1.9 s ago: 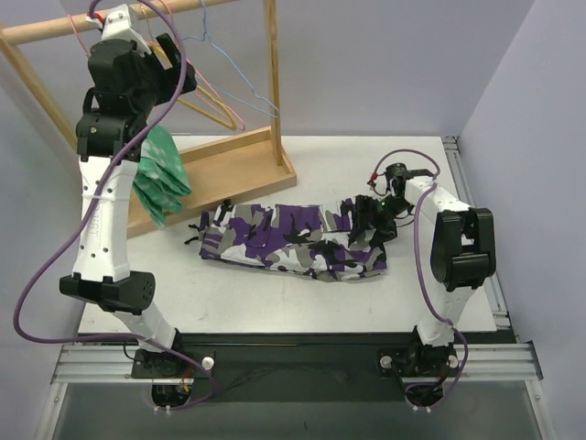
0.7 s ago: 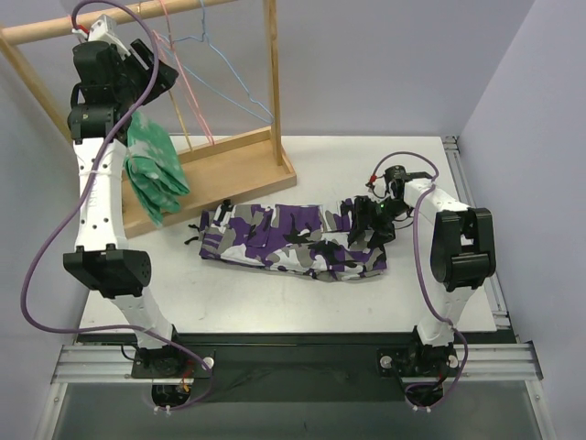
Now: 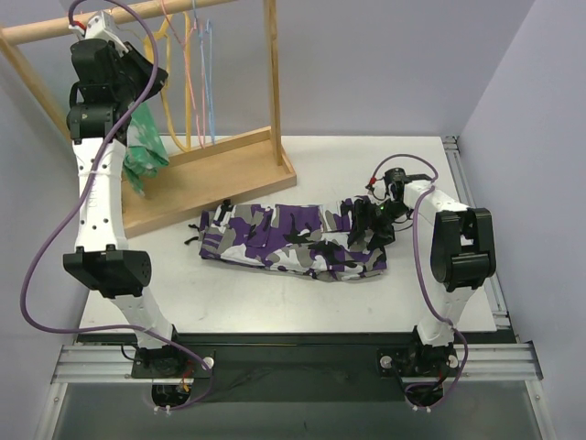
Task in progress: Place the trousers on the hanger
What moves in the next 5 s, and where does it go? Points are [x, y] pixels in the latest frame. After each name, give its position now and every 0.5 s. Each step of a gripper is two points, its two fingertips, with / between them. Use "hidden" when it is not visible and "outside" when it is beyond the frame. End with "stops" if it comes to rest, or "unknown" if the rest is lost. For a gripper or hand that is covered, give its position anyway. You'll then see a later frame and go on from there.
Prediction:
purple camouflage trousers: [293, 239] [293, 239] [293, 239] [292, 239] [289, 238] [285, 238] [281, 237] [277, 236] [273, 236] [270, 235] [266, 234]
yellow hanger: [172, 77] [170, 72] [168, 121] [171, 167] [187, 176] [202, 185] [218, 194] [233, 203] [249, 212] [264, 221] [280, 230]
green patterned garment: [140, 145] [154, 168] [143, 153] [138, 146] [139, 148] [140, 150] [140, 151] [141, 153] [142, 155] stops
pink wire hanger: [104, 84] [115, 95] [107, 89] [103, 87] [104, 88] [105, 90] [106, 91] [106, 92] stops
pink wire hanger: [192, 77] [190, 78] [185, 79] [178, 78] [179, 78] [181, 77] [182, 77] [184, 76] [186, 76] stops
left gripper: [168, 73]/[165, 81] [168, 62]/[166, 70] [173, 119]/[169, 125] [179, 167]/[175, 172] [194, 176]/[190, 181] [209, 185]/[205, 191] [224, 194]/[220, 200] [239, 203]/[235, 209] [254, 212]/[251, 218] [269, 221]/[266, 228] [284, 230]/[281, 237]
right gripper: [349, 246]/[370, 249] [349, 246]/[370, 249] [348, 246]/[369, 249] [346, 245]/[368, 249] [340, 242]/[360, 246] [334, 238]/[352, 243] [328, 235]/[344, 240] [322, 232]/[336, 237] [316, 229]/[329, 234] [311, 225]/[321, 231] [305, 222]/[313, 228]

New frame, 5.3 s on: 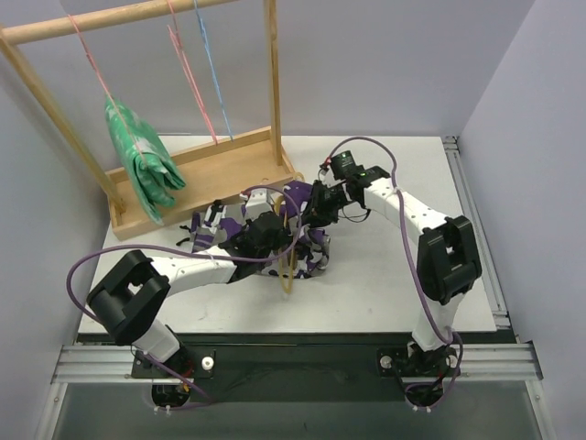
purple camouflage trousers: [264, 234] [261, 236] [259, 238] [256, 240] [253, 242] [251, 244] [248, 246] [246, 248] [243, 250] stops
yellow hanger: [288, 235] [284, 236] [280, 238] [276, 240] [271, 241] [267, 243] [263, 245] [259, 247] [254, 248] [251, 249] [250, 249]
green patterned garment: [144, 159] [143, 157] [143, 154] [142, 152] [142, 149] [142, 147] [141, 144] [141, 142] stops
left gripper: [292, 236]/[289, 242] [287, 237]/[284, 244] [282, 239]/[279, 246] [276, 241]/[274, 248] [271, 243]/[269, 250] [266, 245]/[263, 252] [261, 247]/[258, 253] [256, 249]/[253, 255] [250, 251]/[248, 257] [247, 252]/[244, 258] [245, 251]/[243, 258]
right gripper: [301, 220]/[309, 226] [297, 224]/[305, 230] [292, 227]/[301, 234] [288, 231]/[297, 237] [283, 235]/[293, 241] [278, 239]/[289, 245] [274, 242]/[285, 248] [269, 246]/[281, 252] [265, 250]/[277, 255] [262, 252]/[275, 257] [261, 252]/[275, 257]

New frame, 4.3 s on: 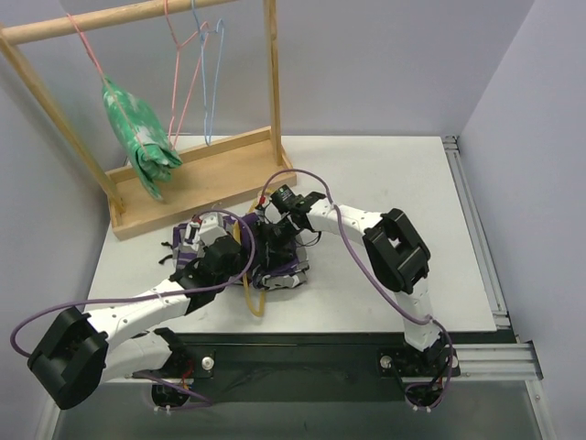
yellow hanger: [252, 249] [250, 249] [249, 249] [247, 249] [246, 249] [244, 249] [242, 249] [241, 249] stops
green patterned garment: [140, 137] [140, 139] [141, 140] [141, 141] [141, 142] [142, 144] [142, 145] [142, 146] stops
left gripper: [247, 252]/[244, 258] [246, 252]/[243, 258] [245, 251]/[242, 258] [243, 251]/[240, 257] [242, 250]/[239, 257] [240, 250]/[238, 257] [239, 250]/[236, 256] [238, 249]/[235, 256] stops

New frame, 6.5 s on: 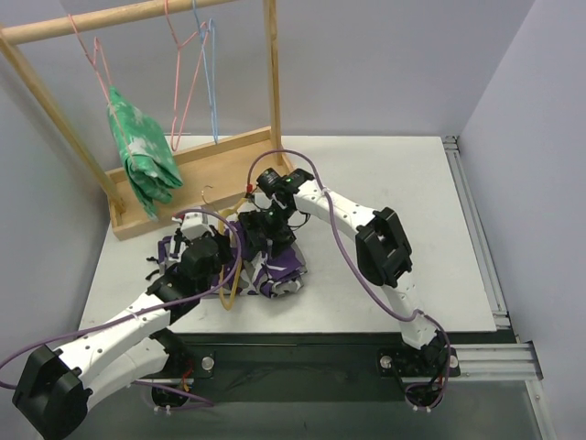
purple camouflage trousers: [234, 258] [234, 258] [234, 258] [234, 258] [237, 258] [242, 257] [249, 256] [260, 255] [262, 255] [265, 256] [270, 257]
yellow hanger: [232, 249] [232, 249] [231, 250] [230, 251] [234, 251] [240, 250] [247, 249] [257, 247] [258, 249] [261, 251] [266, 253]
green patterned garment: [144, 153] [137, 137] [138, 141] [138, 141] [138, 139] [140, 144] [144, 143] [148, 148] [145, 142] [143, 137] [141, 135]
left gripper: [230, 247]/[227, 254] [230, 246]/[227, 253] [229, 247]/[227, 255] [229, 248]/[226, 256] [234, 248]/[231, 255] [240, 247]/[237, 254] [248, 244]/[245, 252] [259, 241]/[257, 249] [260, 243]/[258, 251] [263, 246]/[260, 253] [267, 249]/[264, 256]
right gripper: [250, 254]/[275, 255] [260, 239]/[288, 238] [248, 236]/[271, 235] [239, 236]/[257, 234] [247, 242]/[265, 239] [254, 243]/[274, 242] [259, 229]/[282, 232] [255, 215]/[278, 219] [253, 218]/[274, 223] [254, 222]/[272, 227] [258, 227]/[272, 231]

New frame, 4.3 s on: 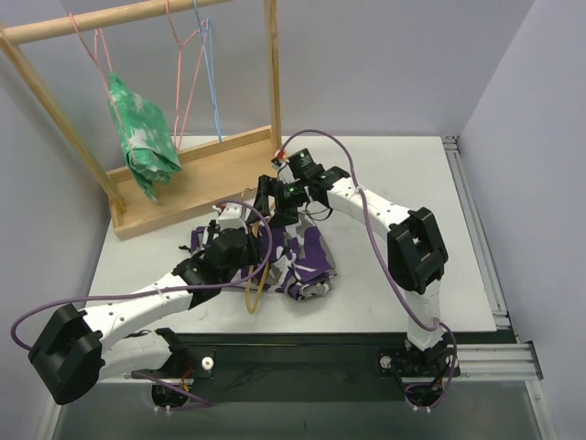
purple camouflage trousers: [264, 256] [268, 257] [272, 257] [283, 256] [291, 253] stops
yellow hanger: [259, 250] [264, 252] [268, 254] [278, 253] [285, 245] [291, 235] [295, 230] stops
left gripper: [261, 245]/[258, 252] [265, 248]/[262, 255] [269, 251]/[266, 258] [269, 248]/[262, 262] [265, 243]/[255, 262] [278, 238]/[266, 256] [288, 225]/[275, 241] [288, 214]/[277, 229] [290, 209]/[280, 223] [291, 207]/[285, 216] [293, 205]/[289, 211]
right gripper: [252, 220]/[272, 225] [256, 225]/[272, 230] [261, 230]/[272, 234] [263, 232]/[273, 234] [267, 226]/[277, 229] [279, 211]/[287, 215] [286, 203]/[293, 208] stops

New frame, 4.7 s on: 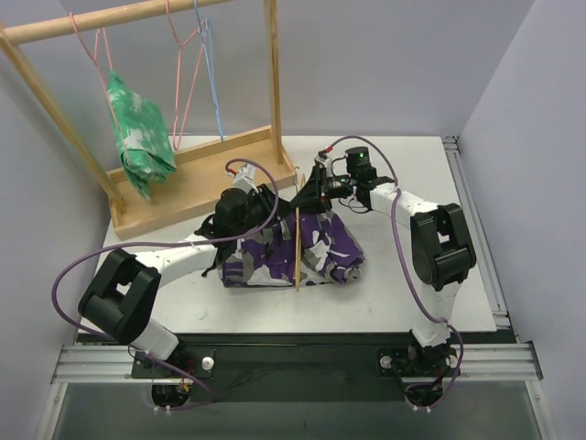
purple camouflage trousers: [292, 250] [292, 251] [295, 252] [295, 252] [296, 252] [297, 251] [301, 252] stops
yellow hanger: [299, 231] [300, 232] [300, 236] [302, 236] [304, 234] [306, 230] [309, 231] [312, 232] [309, 237] [305, 241] [303, 242]
green patterned garment: [140, 135] [147, 147] [139, 135] [147, 144] [145, 144] [141, 136] stops
left gripper: [292, 205]/[287, 213] [293, 206]/[290, 211] [294, 210]/[291, 215] [294, 211]/[291, 216] [296, 217]/[289, 226] [298, 225]/[287, 239] [304, 224]/[294, 237] [310, 222]/[300, 236] stops
right gripper: [289, 203]/[296, 208] [291, 204]/[297, 209] [292, 209]/[298, 213] [292, 209]/[299, 214] [295, 206]/[301, 211] [299, 201]/[305, 207] [305, 200]/[311, 209] [311, 199]/[317, 211] [317, 205]/[324, 214] [314, 213]/[324, 221] [308, 217]/[319, 225]

